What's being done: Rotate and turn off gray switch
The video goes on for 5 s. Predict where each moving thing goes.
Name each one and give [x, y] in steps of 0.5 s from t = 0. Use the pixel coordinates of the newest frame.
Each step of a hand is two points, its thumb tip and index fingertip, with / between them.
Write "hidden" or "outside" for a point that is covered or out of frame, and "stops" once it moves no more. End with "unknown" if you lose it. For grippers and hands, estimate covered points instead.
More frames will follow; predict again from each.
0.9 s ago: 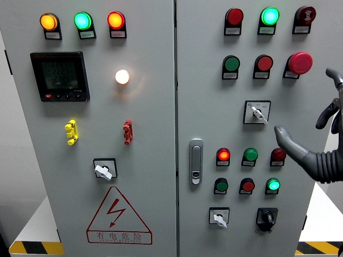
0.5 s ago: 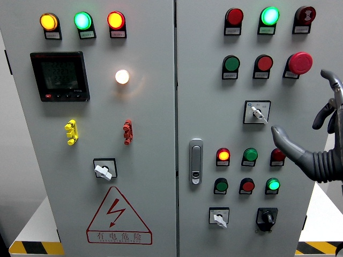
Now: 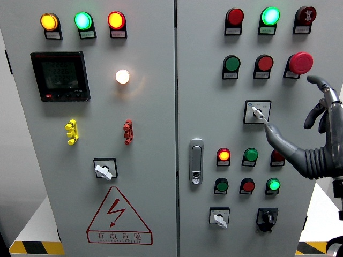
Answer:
gray robot hand: [267, 125]/[309, 79] [260, 121]/[288, 104] [250, 124]/[275, 116] [243, 120]/[269, 115] [246, 120]/[271, 116] [247, 122]/[271, 118] [245, 121]/[269, 119] [243, 121]/[267, 119] [243, 119]/[267, 120] [245, 116]/[267, 120] [249, 113]/[266, 120]

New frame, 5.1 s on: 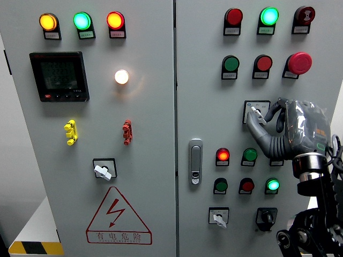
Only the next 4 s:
gray robot hand: [250, 113]/[266, 120] [252, 112]/[265, 121] [252, 111]/[265, 122] [252, 111]/[266, 121] [252, 111]/[265, 121] [255, 109]/[266, 122] [260, 108]/[268, 120] [272, 107]/[276, 113] [282, 109]/[283, 109]

